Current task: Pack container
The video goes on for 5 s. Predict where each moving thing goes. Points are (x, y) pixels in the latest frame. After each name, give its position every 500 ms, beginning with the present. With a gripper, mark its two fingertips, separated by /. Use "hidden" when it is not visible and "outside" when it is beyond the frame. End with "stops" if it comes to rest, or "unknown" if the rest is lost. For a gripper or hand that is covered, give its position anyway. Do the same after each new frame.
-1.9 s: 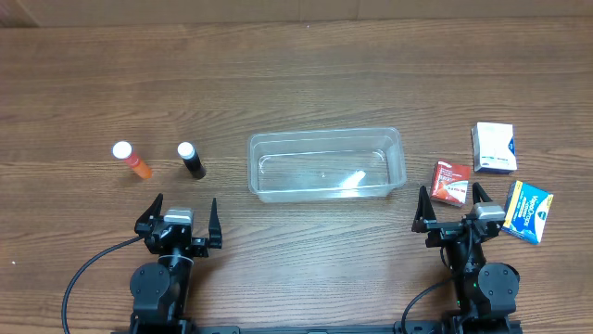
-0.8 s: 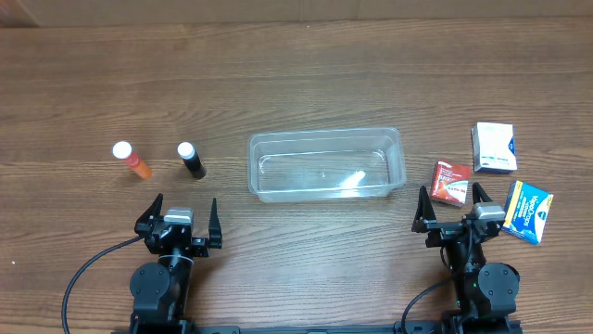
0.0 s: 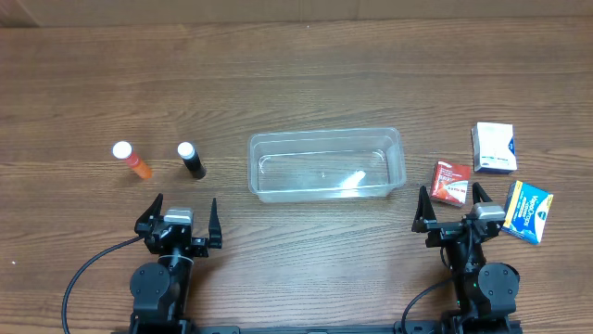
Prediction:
black bottle with white cap: (191, 161) (191, 161) (191, 161) (191, 161) (191, 161) (191, 161) (192, 161) (197, 152) hidden (267, 153) (268, 155)
robot's left gripper: (163, 197)/(213, 201) (156, 192)/(208, 195) (148, 154)/(203, 155) (160, 142)/(212, 140) (165, 145)/(210, 133) (169, 160)/(210, 147) (183, 156)/(197, 152) (186, 156)/(194, 154) (238, 123)/(249, 122) (260, 147)/(270, 147) (264, 151)/(273, 150)
robot's right gripper: (424, 189)/(473, 186) (425, 186)/(471, 187) (444, 147)/(494, 160) (445, 156)/(493, 173) stops

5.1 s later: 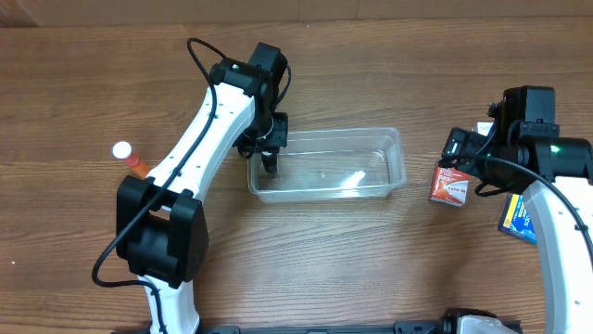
orange tube with white cap: (132, 161) (132, 161) (132, 161) (132, 161) (132, 161) (132, 161) (134, 161) (146, 154) hidden hidden (263, 174)
robot's left gripper: (264, 151)/(273, 151) (260, 151)/(277, 150) (241, 128)/(288, 127) (104, 127)/(156, 98) (102, 171)/(142, 140) (116, 170)/(148, 148) (131, 163)/(140, 157) (135, 169)/(144, 163) (218, 132)/(231, 130) (263, 171)/(274, 171) (257, 180)/(267, 180)

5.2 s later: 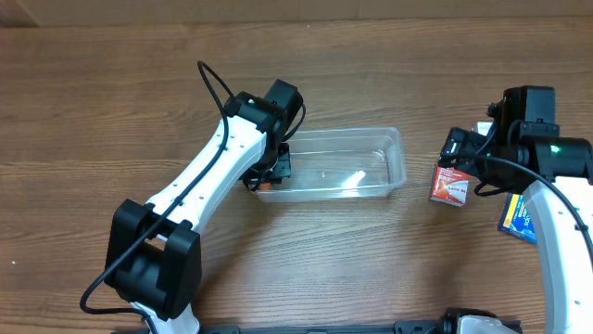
robot's left gripper: (258, 181)/(268, 181) (259, 180)/(269, 179) (255, 181)/(277, 180) (251, 182)/(280, 181) (237, 156)/(286, 154) (154, 130)/(206, 110) (133, 127)/(184, 103) (137, 126)/(187, 103) stops
robot's right gripper: (444, 153)/(491, 170) (444, 153)/(491, 170) (444, 153)/(491, 170) (444, 153)/(491, 170) (444, 153)/(491, 170) (463, 131)/(513, 151) (511, 115)/(558, 134) (473, 145)/(514, 156) (474, 148)/(516, 158) (476, 143)/(519, 153) (477, 140)/(520, 147)

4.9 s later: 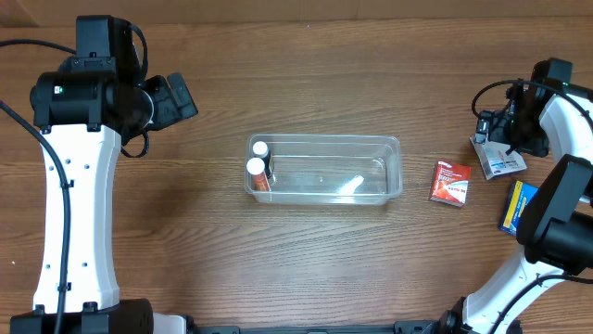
white box with dark blue edge: (498, 154) (500, 153) (505, 151) (503, 155) (503, 155) (506, 155) (504, 156) (499, 155) (514, 121) (430, 123) (373, 156)
robot's left gripper: (139, 127)/(188, 103) (139, 125)/(188, 101) (139, 124)/(188, 101) (139, 124)/(188, 101) (139, 119)/(188, 96) (138, 116)/(187, 93) (138, 114)/(187, 91) (138, 114)/(187, 91) stops
robot's right gripper: (478, 139)/(520, 148) (475, 145)/(518, 150) (475, 146)/(517, 151) (477, 142)/(520, 147) (478, 143)/(521, 142) (486, 144)/(528, 142) (476, 159)/(516, 157) (479, 158)/(511, 159) (500, 124)/(532, 127) (402, 125)/(436, 121) (356, 164)/(386, 163)

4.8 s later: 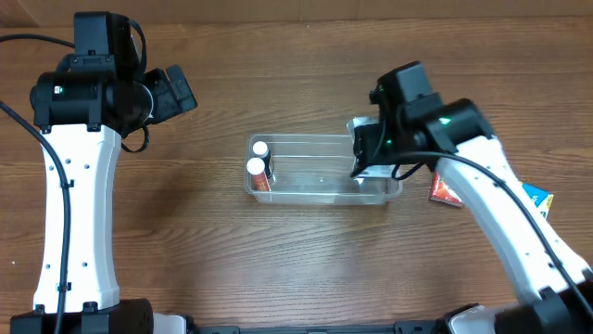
white box with dark blue edge: (372, 148) (375, 172) stops
blue and yellow VapoDrops box: (527, 212) (527, 212) (527, 212) (527, 212) (527, 212) (526, 212) (526, 212) (523, 212) (521, 211) (525, 171) (393, 126)
robot's right gripper: (357, 152)/(389, 149) (357, 171)/(389, 170) (353, 166)/(395, 163) (371, 133)/(420, 132) (523, 148)/(566, 182) (517, 195)/(553, 226) (507, 199)/(543, 228) (503, 202)/(535, 229) (504, 203)/(529, 225) (506, 158)/(533, 178) (367, 134)/(401, 135)

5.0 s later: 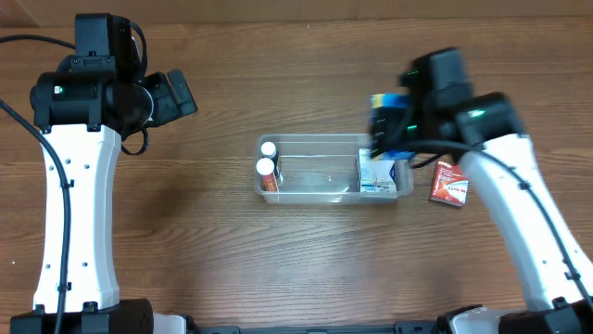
blue and yellow VapoDrops box: (393, 126) (342, 153) (340, 156) (342, 162) (339, 167) stops
small red box: (450, 183) hidden hidden hidden hidden hidden hidden (450, 183) (450, 183) (448, 186) (458, 159)
robot's right gripper: (367, 134)/(401, 135) (328, 160)/(359, 160) (324, 163)/(357, 163) (324, 169)/(358, 170) (322, 172)/(361, 173) (324, 172)/(365, 172) (443, 101)/(492, 123) (431, 173)/(475, 186) (423, 188)/(465, 199) (429, 192)/(459, 200) (438, 159)/(469, 167)

